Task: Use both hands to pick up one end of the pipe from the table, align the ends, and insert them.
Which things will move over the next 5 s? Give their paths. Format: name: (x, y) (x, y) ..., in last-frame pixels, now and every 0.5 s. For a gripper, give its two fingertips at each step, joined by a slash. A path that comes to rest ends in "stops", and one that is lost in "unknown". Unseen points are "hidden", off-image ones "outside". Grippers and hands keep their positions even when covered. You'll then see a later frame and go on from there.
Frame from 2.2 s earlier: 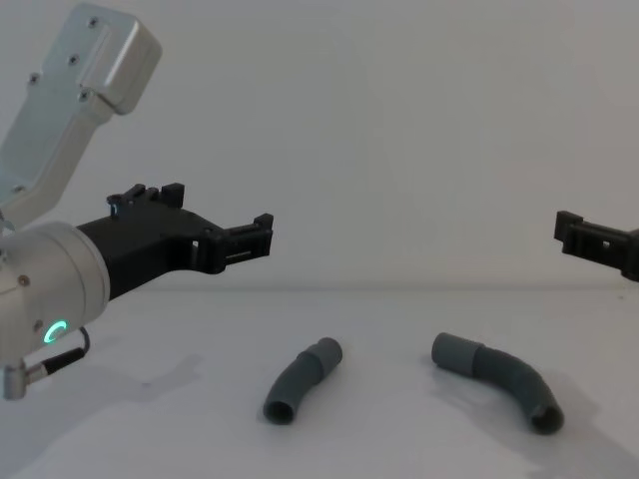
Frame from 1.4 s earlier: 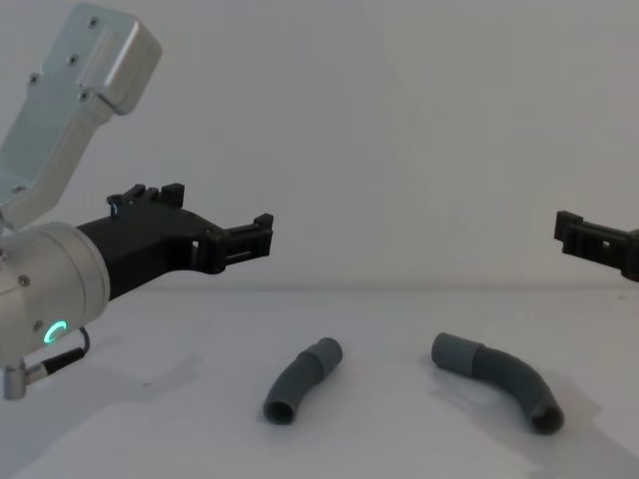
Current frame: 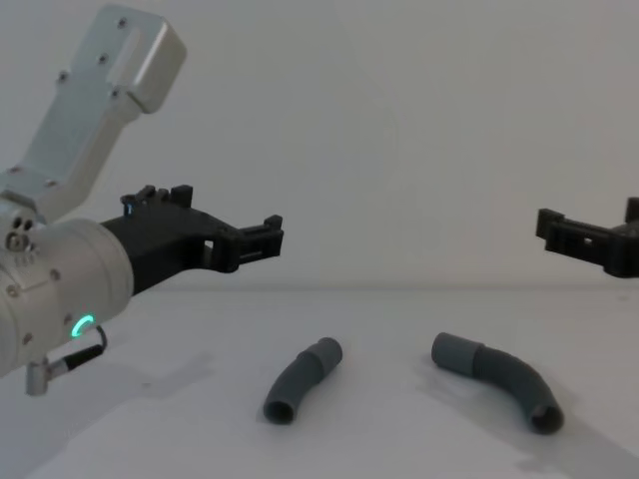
robot's left gripper: (192, 192)/(276, 225) (215, 222)/(296, 252) (248, 254)/(321, 282) (262, 290)/(332, 315) (277, 312)/(347, 338) (285, 328)/(356, 354) (286, 340)/(357, 365) (282, 353)/(353, 378) (280, 359)/(350, 385) (282, 362)/(347, 385) (297, 367)/(331, 379)
robot's right gripper: (548, 210)/(637, 195) (495, 225)/(571, 205) (476, 258)/(547, 235) (467, 287)/(536, 263) (464, 310)/(531, 286) (468, 334)/(534, 308) (467, 356)/(531, 328) (463, 368)/(527, 338) (459, 369)/(522, 342) (459, 369)/(520, 343) (473, 362)/(505, 349)

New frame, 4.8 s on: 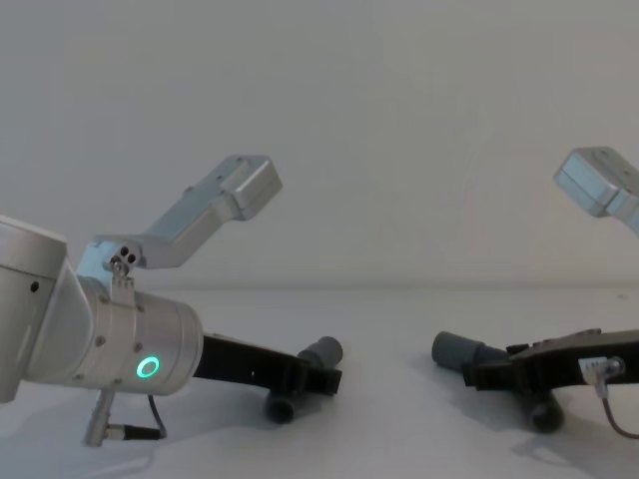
gray hose with white connector: (302, 377) (302, 377) (302, 377) (300, 359) (301, 302) (313, 228) (316, 220) (319, 212) (317, 214) (314, 216) (312, 218)
gray hose with wide cuff: (504, 374) (498, 377) (500, 376) (497, 355) (496, 297) (501, 230) (537, 230) (573, 231) (565, 229) (556, 227) (542, 229)
robot's left gripper: (290, 364)/(339, 382) (301, 369)/(325, 377) (301, 369)/(324, 377) (299, 362)/(322, 371) (297, 296)/(319, 307) (316, 221)/(334, 236) (331, 193)/(342, 213) (322, 200)/(328, 224) (317, 204)/(321, 229) stops
robot's right gripper: (466, 365)/(511, 347) (484, 358)/(498, 352) (488, 357)/(497, 353) (485, 344)/(494, 340) (479, 277)/(488, 273) (488, 212)/(496, 207) (520, 180)/(527, 173) (559, 208)/(564, 199) (568, 244)/(571, 234) (551, 206)/(555, 197) (528, 215)/(532, 206)

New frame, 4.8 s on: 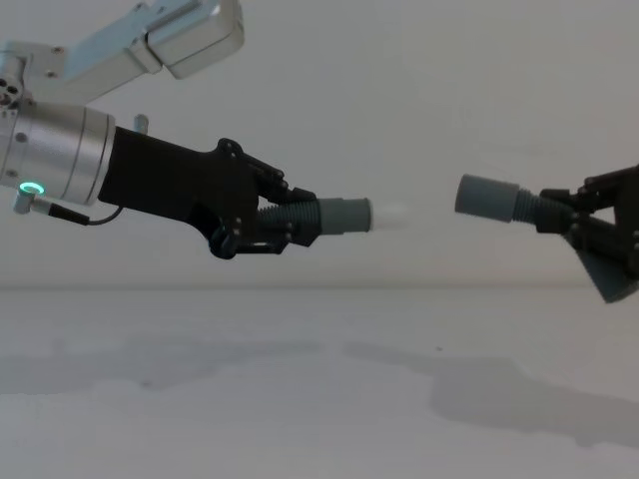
gray hose with wide cuff: (551, 226) (528, 234) (515, 239) (505, 243) (498, 246) (505, 250) (511, 252) (505, 246) (497, 237) (489, 229) (483, 227)
robot's right gripper: (540, 203)/(543, 193) (515, 219)/(518, 209) (493, 213)/(497, 203) (487, 227)/(491, 217) (481, 229)/(484, 220) (490, 238)/(493, 228) (493, 235)/(496, 225) (489, 229)/(492, 219) (479, 220)/(483, 210) (472, 208)/(476, 198) (464, 205)/(467, 195)

